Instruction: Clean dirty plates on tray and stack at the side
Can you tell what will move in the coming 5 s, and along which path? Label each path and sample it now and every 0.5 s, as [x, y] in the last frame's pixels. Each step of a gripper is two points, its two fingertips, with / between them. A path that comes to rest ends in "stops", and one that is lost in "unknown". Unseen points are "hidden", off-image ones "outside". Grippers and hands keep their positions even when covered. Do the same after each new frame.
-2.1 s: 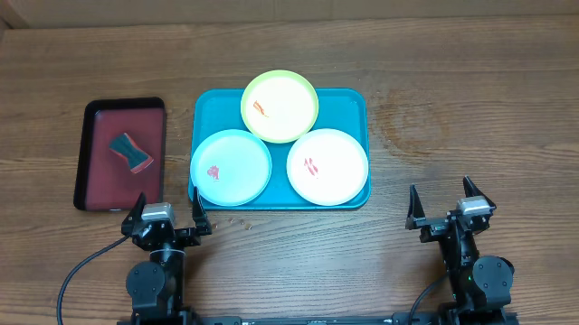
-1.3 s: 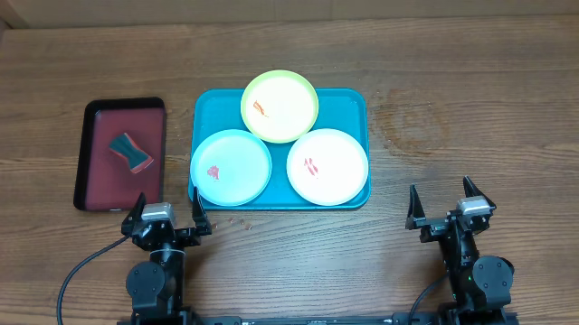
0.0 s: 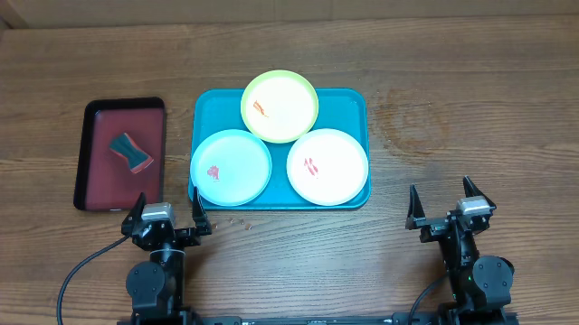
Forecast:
robot's left gripper: [145, 194]/[194, 189] [150, 192]/[198, 188] [191, 178]/[229, 203] [123, 152]/[180, 148] [71, 109]/[124, 81] [90, 140]/[130, 112] [109, 170]/[141, 142] [129, 173]/[151, 154] [134, 168]/[148, 156] [108, 164]/[141, 141] [119, 150]/[122, 148]

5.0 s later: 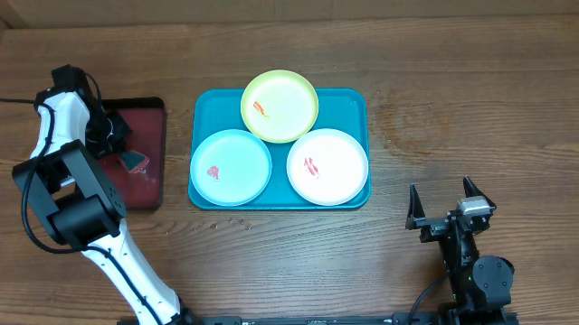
green and pink sponge: [128, 153] [131, 158] [129, 159] [125, 157] [123, 155] [121, 152] [131, 137] [195, 129] [241, 167] stops
robot's left gripper: [120, 149]/[121, 148] [112, 182]/[146, 158] [136, 167]/[137, 166] [114, 167]/[137, 151] [119, 157]/[119, 157] [110, 134]/[110, 134] [116, 123]/[116, 123] [213, 130]/[214, 130] [241, 165]/[243, 165] [211, 152]/[248, 140] [162, 129]/[205, 106]
robot's right gripper: [413, 185]/[463, 177] [413, 185]/[463, 177] [413, 185]/[463, 177] [413, 185]/[463, 177] [413, 185]/[463, 177] [413, 185]/[463, 177] [413, 185]/[463, 178] [413, 185]/[463, 177] [413, 185]/[463, 177] [413, 185]/[463, 177] [391, 196]/[437, 176]

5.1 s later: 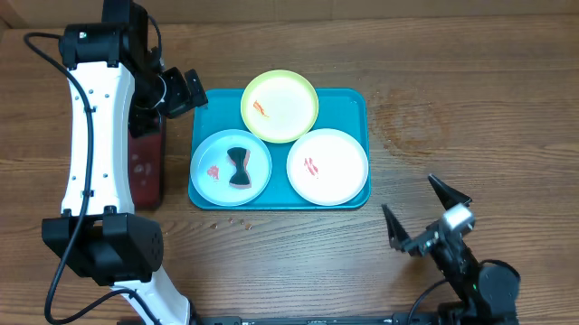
green and pink sponge: [239, 168] [239, 168] [239, 168] [239, 168] [239, 168] [240, 168] [240, 169] [239, 172] [238, 177] [211, 174] [215, 165]
robot's left gripper: [162, 130]/[205, 107] [165, 134]/[209, 112] [167, 133]/[207, 113] [171, 131]/[204, 114] [173, 132]/[201, 119] [189, 149]/[208, 141] [229, 168]/[243, 164] [232, 169]/[246, 165] [233, 174]/[234, 174] [196, 173]/[196, 173] [218, 155]/[219, 154]
robot's right gripper: [383, 203]/[427, 175] [411, 186]/[468, 149] [363, 106]/[386, 88] [293, 142]/[321, 138] [266, 155]/[280, 151] [269, 160]/[276, 159] [270, 165]/[273, 165] stops

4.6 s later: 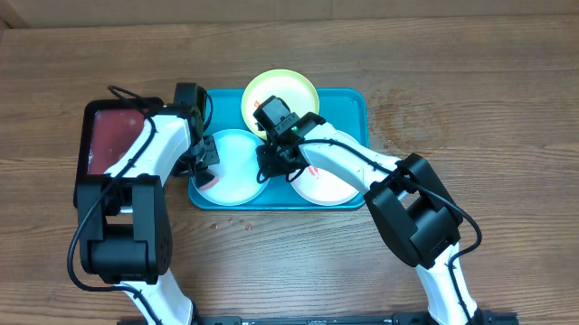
green and pink sponge: [204, 173] [218, 163] [228, 170] [218, 180] [190, 146] [129, 155] [109, 164] [102, 168] [104, 166] [110, 160] [112, 158]
light blue plate: [231, 168] [231, 168] [231, 168] [230, 168] [237, 170] [235, 142] [231, 136] [242, 135] [366, 97] [408, 114] [411, 120]
robot's left gripper: [194, 168]/[195, 168] [224, 157]/[225, 157] [249, 167]/[249, 167] [204, 179]/[204, 179] [180, 136]/[181, 136] [117, 149]/[117, 149] [91, 164]/[91, 164] [94, 164]/[94, 164] [95, 163]/[95, 163] [104, 154]/[104, 154] [104, 154]/[105, 154]
robot's right gripper: [270, 168]/[272, 168] [270, 168]/[273, 168] [271, 168]/[273, 168] [271, 167]/[272, 167] [275, 161]/[275, 161] [270, 116]/[270, 116] [244, 106]/[244, 106] [272, 115]/[272, 115] [421, 92]/[421, 92] [449, 132]/[451, 133] [428, 85]/[450, 96]

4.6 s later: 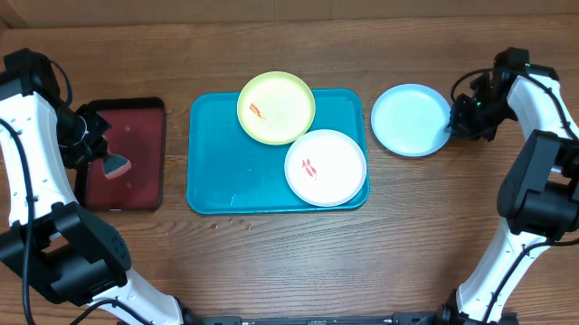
green and pink sponge: [111, 159] [112, 158] [113, 157] [114, 157] [114, 157] [115, 156] [116, 155] [116, 155] [122, 155] [133, 155] [133, 156]
yellow plate: [276, 108] [276, 108] [276, 108] [275, 109] [271, 112] [263, 121] [243, 142] [243, 142] [240, 145] [232, 153] [229, 159]
robot's left gripper: [104, 154]/[104, 154] [104, 154]/[105, 153] [106, 153]/[106, 153] [107, 152]/[108, 152] [108, 152]/[108, 151] [109, 151]/[109, 151] [109, 150]/[110, 150] [109, 150]/[110, 150] [110, 149]/[110, 149] [134, 150]/[135, 150] [126, 155]/[126, 155]
robot's right gripper: [445, 130]/[450, 133] [411, 66]/[438, 75] [307, 78]/[336, 68] [300, 96]/[315, 88] [302, 102]/[311, 98] [301, 108]/[301, 108] [270, 118]/[279, 113] [267, 115]/[277, 108] [269, 122]/[269, 122] [270, 148]/[270, 148] [267, 152]/[267, 152]

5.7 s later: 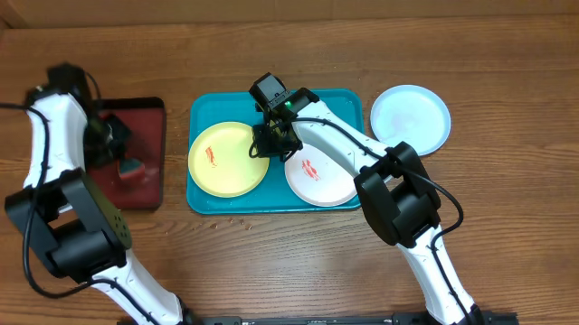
green and pink sponge: [128, 162] [185, 148] [221, 140] [227, 144] [224, 157] [209, 149] [234, 152] [188, 144] [138, 148] [114, 171] [112, 181]
yellow plate: [229, 160] [226, 156] [226, 155] [231, 157] [231, 157] [231, 157] [231, 158] [230, 159] [233, 142] [232, 123] [232, 116]
robot's left gripper: [121, 151]/[121, 151] [179, 136]/[179, 136] [225, 132]/[225, 131] [226, 140]/[226, 140] [211, 161]/[212, 160] [211, 135]/[211, 135] [230, 146]/[230, 146] [179, 146]/[179, 146] [129, 136]/[129, 136] [102, 173]/[103, 173] [104, 176]/[105, 176]
robot's right gripper: [266, 151]/[266, 151] [262, 150]/[262, 150] [266, 152]/[273, 151] [271, 150]/[271, 150] [271, 151]/[271, 151] [271, 151]/[271, 151] [272, 151]/[272, 151] [270, 152]/[270, 152] [276, 124]/[276, 124] [248, 101]/[248, 101] [246, 95]/[246, 95]

